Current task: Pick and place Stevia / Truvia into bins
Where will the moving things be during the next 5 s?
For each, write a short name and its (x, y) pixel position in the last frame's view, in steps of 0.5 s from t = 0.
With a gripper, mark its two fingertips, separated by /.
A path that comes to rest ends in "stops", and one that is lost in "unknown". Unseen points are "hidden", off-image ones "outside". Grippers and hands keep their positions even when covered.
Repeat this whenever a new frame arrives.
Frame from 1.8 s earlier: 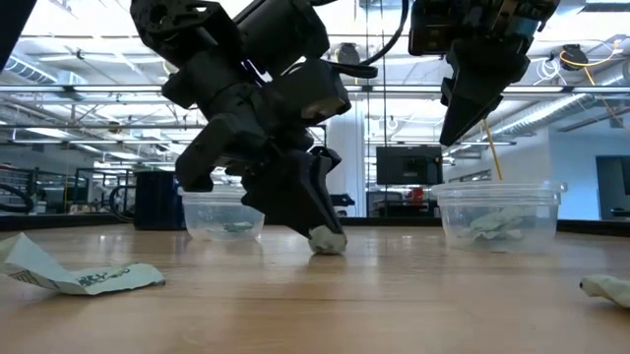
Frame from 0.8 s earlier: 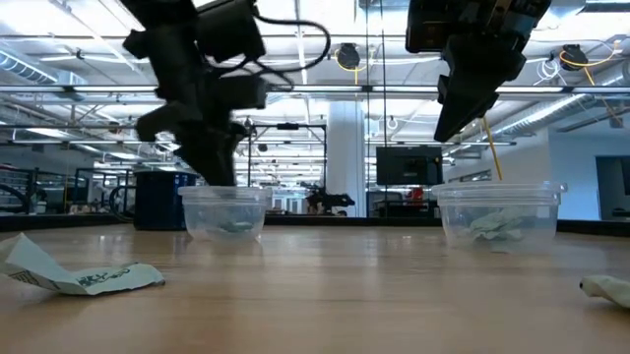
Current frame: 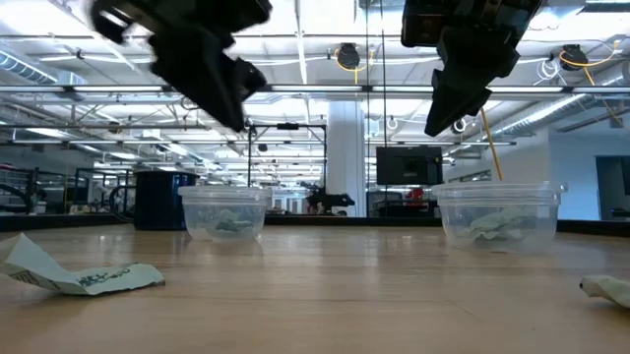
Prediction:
printed pale green sweetener packet: (77, 272) (77, 272) (77, 272) (77, 272) (77, 272) (93, 271) (127, 249) (212, 169) (226, 201) (223, 212) (222, 213)
robot's left gripper: (244, 129)/(234, 124) (127, 26)/(78, 4) (168, 141)/(133, 125) (82, 199)/(29, 188) (86, 188)/(29, 180) (63, 278)/outside (86, 284)/(58, 290) (216, 143)/(216, 143) (219, 203)/(219, 203) (225, 202)/(220, 204) (235, 194)/(224, 201)
robot's right gripper: (437, 121)/(435, 128) (452, 148)/(451, 153) (419, 120)/(415, 127) (409, 110)/(404, 116) (402, 108)/(397, 114) (397, 102)/(392, 108) (398, 102)/(392, 109) (397, 102)/(392, 109) (400, 104)/(394, 110) (400, 102)/(392, 109) (487, 6)/(440, 30)

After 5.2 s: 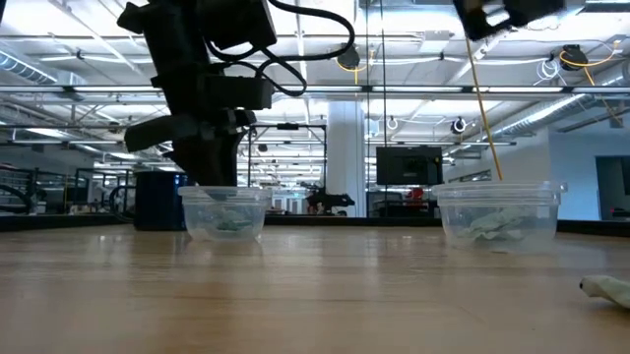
pale green sweetener packet: (610, 290) (610, 290) (610, 292) (557, 189) (507, 117) (486, 159) (500, 185) (497, 216) stops
robot's left gripper: (235, 195)/(225, 202) (236, 195)/(226, 201) (236, 195)/(226, 201) (251, 173)/(242, 178) (287, 128)/(280, 132) (287, 128)/(280, 132) (287, 128)/(280, 131) (290, 127)/(286, 128) (213, 53)/(213, 50) (134, 23)/(132, 14) (151, 67)/(149, 59)
robot's right gripper: outside/(509, 2) outside/(624, 228) outside outside (536, 114)/(535, 114) (511, 148)/(511, 148) (516, 178)/(514, 177) (507, 160)/(496, 159) (511, 29)/(501, 36) (526, 7)/(515, 15) (553, 1)/(540, 10)

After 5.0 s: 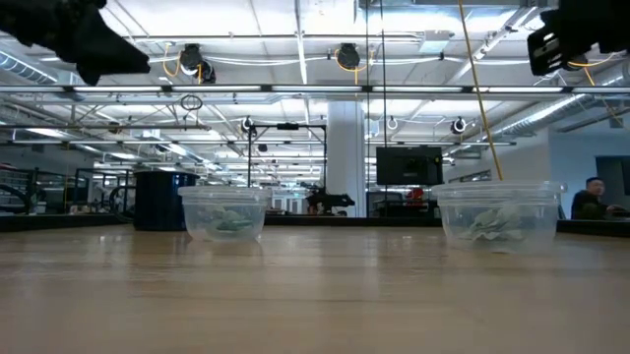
robot's left gripper: (151, 67)/(149, 59) (136, 53)/(133, 42) (156, 70)/(151, 60) (159, 95)/(154, 86) stops
robot's right gripper: (553, 1)/(540, 10) outside (570, 1)/(554, 11) (558, 27)/(544, 37) (560, 51)/(547, 60) stops

